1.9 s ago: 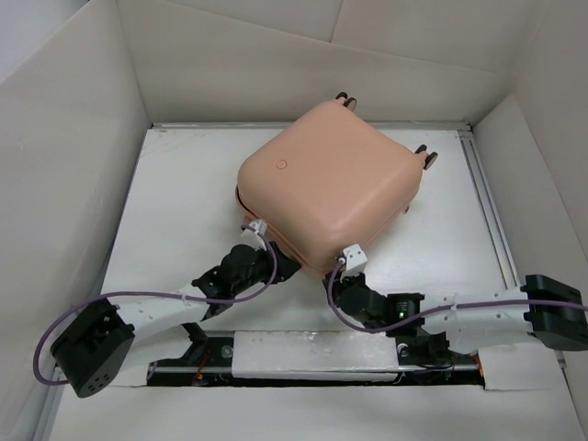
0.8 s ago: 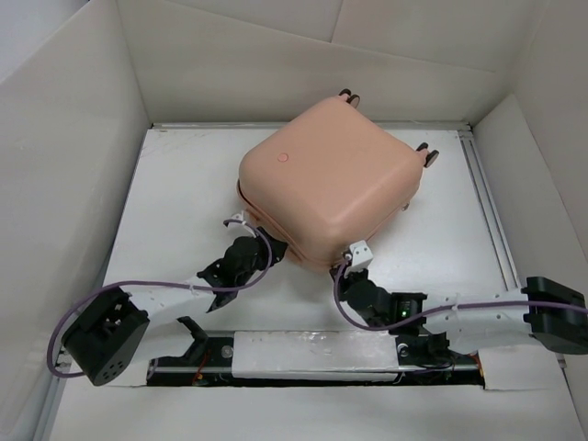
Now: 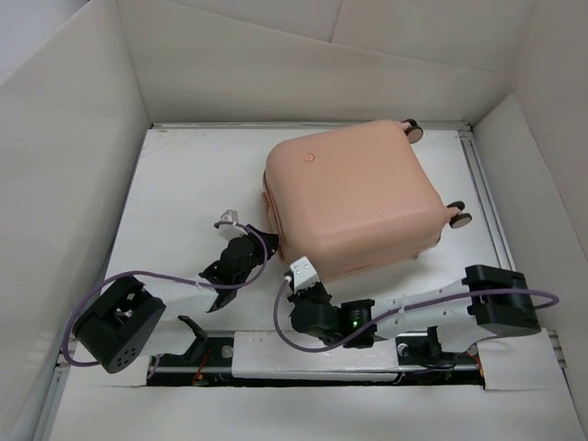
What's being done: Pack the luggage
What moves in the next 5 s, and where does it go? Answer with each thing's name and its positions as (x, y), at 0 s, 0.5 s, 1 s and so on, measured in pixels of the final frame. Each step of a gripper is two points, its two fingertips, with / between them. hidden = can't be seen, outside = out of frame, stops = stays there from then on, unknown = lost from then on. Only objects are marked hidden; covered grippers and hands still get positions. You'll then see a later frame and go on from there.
pink hard-shell suitcase: (354, 199) (358, 203) (346, 199) (325, 191) (310, 185) (308, 185) (308, 181) (310, 179) stops
robot's left gripper: (274, 238)/(279, 235) (277, 245)/(281, 243) (278, 249)/(282, 247) (276, 256)/(280, 254) (287, 263)/(292, 261) (263, 253)/(276, 247) (268, 256)/(280, 252) (277, 251)/(285, 247) (279, 251)/(287, 247) stops
robot's right gripper: (295, 281)/(295, 281) (283, 296)/(302, 282) (383, 276)/(385, 277) (377, 231)/(379, 231) (371, 215)/(380, 214) (344, 248)/(347, 247) (328, 267)/(335, 259) (316, 278)/(328, 271) (323, 262)/(336, 258) (317, 266)/(317, 266) (295, 280)/(313, 276)

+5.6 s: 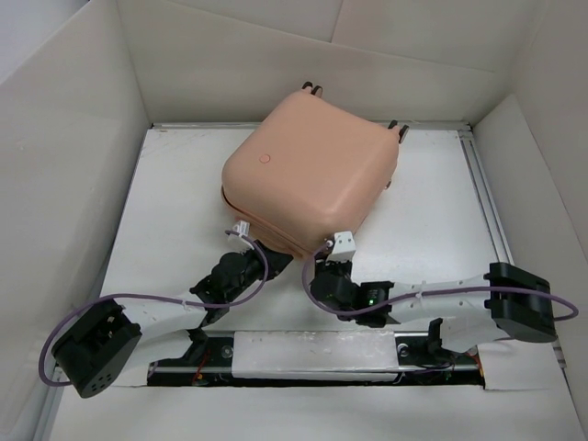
pink hard-shell suitcase: (310, 175) (309, 174) (309, 173) (312, 171) (314, 176) (315, 183) (315, 187) (315, 188) (316, 189) (315, 189) (320, 191)
robot's left gripper: (290, 255)/(292, 255) (273, 254)/(284, 250) (255, 240)/(268, 231) (262, 229)/(266, 226) (274, 253)/(278, 250) (274, 258)/(278, 255) (275, 257)/(279, 254) (276, 256)/(280, 254) (279, 259)/(283, 257) (277, 262)/(281, 260) (281, 268)/(285, 266)
robot's right gripper: (317, 257)/(329, 255) (310, 255)/(325, 253) (309, 254)/(322, 253) (309, 259)/(324, 257) (321, 272)/(339, 269) (332, 269)/(346, 266) (328, 272)/(332, 271) (309, 271)/(309, 271) (294, 260)/(294, 260) (263, 245)/(263, 245) (248, 245)/(259, 235)

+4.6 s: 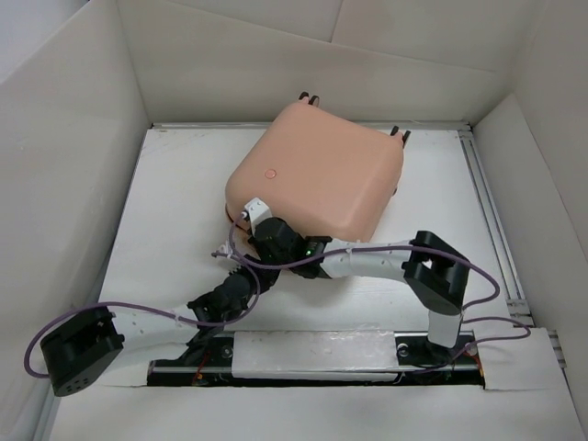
pink hard-shell suitcase: (315, 188) (322, 192) (321, 194) (321, 194) (313, 192) (306, 193) (308, 202) (310, 212) stops
robot's left gripper: (278, 265)/(283, 262) (286, 273)/(294, 270) (284, 247)/(301, 246) (232, 151)/(256, 135) (230, 204)/(240, 189) (243, 225)/(248, 214) (254, 249)/(276, 237) (237, 183)/(265, 165) (199, 142)/(220, 118) (224, 157)/(239, 134) (239, 157)/(243, 137)
robot's right gripper: (256, 243)/(256, 243) (240, 235)/(256, 220) (338, 170)/(339, 170) (411, 203)/(426, 208) (385, 212)/(394, 213) (368, 173)/(378, 173) (378, 160)/(401, 158) (356, 166)/(375, 161) (352, 235)/(367, 225) (330, 266)/(347, 249) (325, 281)/(340, 263)

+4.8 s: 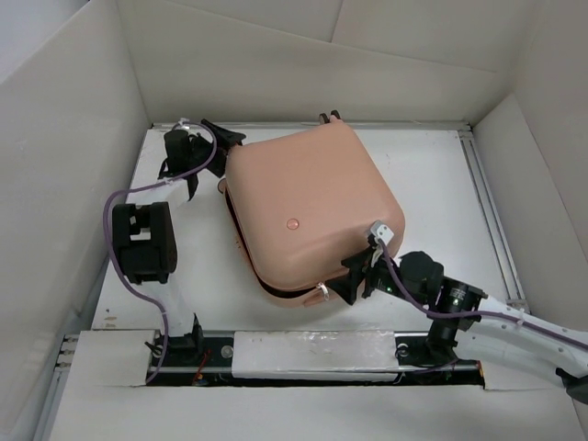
pink hard-shell suitcase: (310, 212) (310, 212) (309, 212) (305, 215) (300, 218) (299, 217) (307, 199) (310, 190) (302, 185) stops
robot's left gripper: (235, 158)/(244, 135) (239, 150)/(240, 136) (229, 140)/(233, 125) (213, 157)/(219, 142) (204, 181)/(211, 167) (203, 182)/(206, 168) (206, 187)/(211, 172) (197, 170)/(200, 166) (304, 172)/(309, 173) (310, 304)/(313, 305) (318, 275)/(321, 275)
robot's right gripper: (325, 279)/(341, 261) (327, 283)/(341, 267) (337, 286)/(346, 277) (330, 301)/(341, 288) (320, 298)/(326, 290) (327, 291)/(327, 291) (367, 253)/(367, 253) (378, 234)/(378, 234) (365, 228)/(365, 228) (366, 233)/(366, 233) (364, 240)/(364, 240)

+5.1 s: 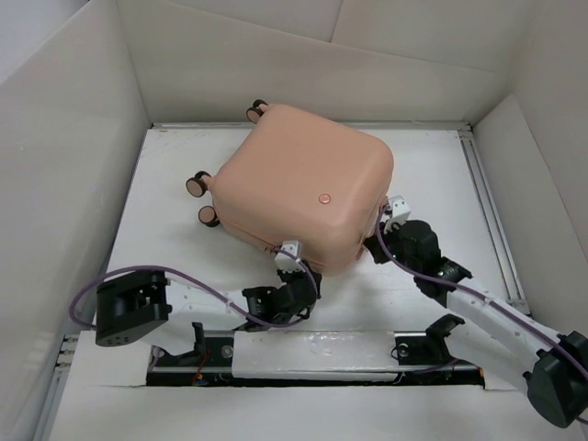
pink hard-shell suitcase: (300, 188) (304, 187) (309, 181) (309, 178) (311, 182) (311, 183) (311, 185) (309, 186) (297, 184) (288, 188) (282, 191)
robot's left gripper: (318, 274)/(321, 274) (334, 272)/(336, 273) (343, 263)/(345, 263) (333, 261)/(343, 262) (290, 256)/(314, 257) (224, 172)/(248, 152) (207, 190)/(218, 165) (221, 180)/(225, 159) (213, 183)/(213, 169) (203, 213)/(207, 201) (200, 232)/(204, 221)
robot's right gripper: (363, 241)/(363, 241) (357, 263)/(357, 263) (343, 265)/(343, 265) (338, 260)/(338, 260) (335, 269)/(335, 269) (338, 270)/(338, 270) (338, 271)/(338, 271) (340, 274)/(340, 274) (342, 266)/(342, 266) (360, 227)/(360, 227) (354, 240)/(354, 240)

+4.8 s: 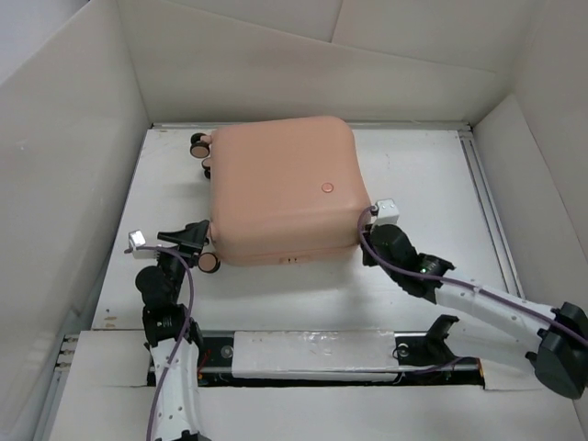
pink hard-shell suitcase: (287, 191) (271, 192) (278, 193) (276, 199) (296, 190) (290, 188) (274, 189) (266, 188) (276, 192) (303, 201) (305, 203)
robot's left gripper: (203, 233)/(207, 222) (184, 225)/(187, 212) (194, 224)/(197, 212) (193, 221)/(196, 210) (211, 225)/(217, 216) (197, 220)/(204, 212) (177, 219)/(183, 209) (173, 217)/(180, 207) (181, 217)/(186, 207) (211, 225)/(216, 218) (212, 227)/(218, 220)
robot's right gripper: (358, 245)/(358, 245) (337, 256)/(337, 256) (347, 253)/(347, 253) (341, 286)/(341, 286) (380, 227)/(380, 227) (361, 247)/(361, 247) (337, 246)/(337, 246) (329, 243)/(329, 243) (334, 253)/(334, 253) (339, 279)/(339, 279) (280, 270)/(280, 270)

